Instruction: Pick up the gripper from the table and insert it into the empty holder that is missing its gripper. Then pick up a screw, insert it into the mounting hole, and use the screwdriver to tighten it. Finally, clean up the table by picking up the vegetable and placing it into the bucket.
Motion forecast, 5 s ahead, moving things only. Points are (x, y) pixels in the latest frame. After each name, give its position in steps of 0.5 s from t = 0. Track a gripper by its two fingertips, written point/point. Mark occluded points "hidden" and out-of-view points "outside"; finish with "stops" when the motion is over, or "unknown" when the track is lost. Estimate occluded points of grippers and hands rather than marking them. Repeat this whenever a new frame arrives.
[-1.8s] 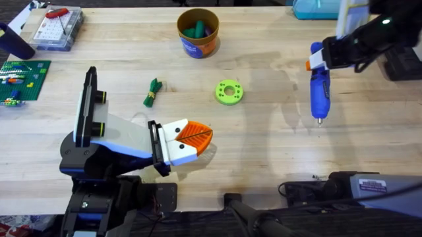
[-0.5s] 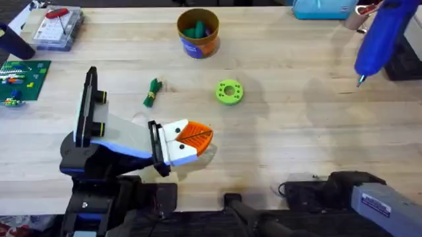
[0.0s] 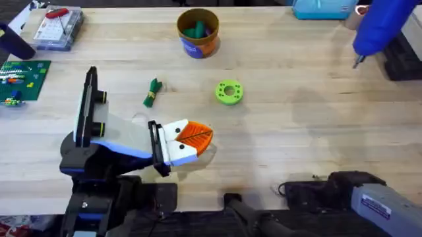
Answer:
blue electric screwdriver: (386, 18) (371, 17) (301, 15) (260, 18) (228, 24) (198, 32) (165, 42) (143, 47) (143, 49) (146, 52) (148, 55)
robot's right gripper: outside outside outside outside outside outside outside (89, 6)/(89, 4) (117, 31)/(117, 29) (128, 49)/(128, 48) (130, 52)/(130, 51)

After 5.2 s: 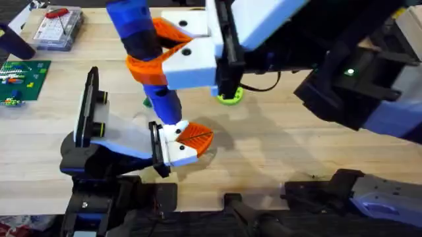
blue electric screwdriver: (146, 56) (146, 61) (146, 61) (149, 61) (148, 62) (148, 63) (148, 66) (147, 62) (134, 47) (148, 37) (182, 30)
robot's right gripper: (127, 52)/(127, 51) (127, 55)/(128, 54) (128, 57)/(128, 56) (132, 55)/(132, 54) (131, 57)/(131, 56) (131, 59)/(131, 58) (132, 63)/(132, 62) (134, 61)/(134, 60) (110, 24)/(111, 22) outside outside

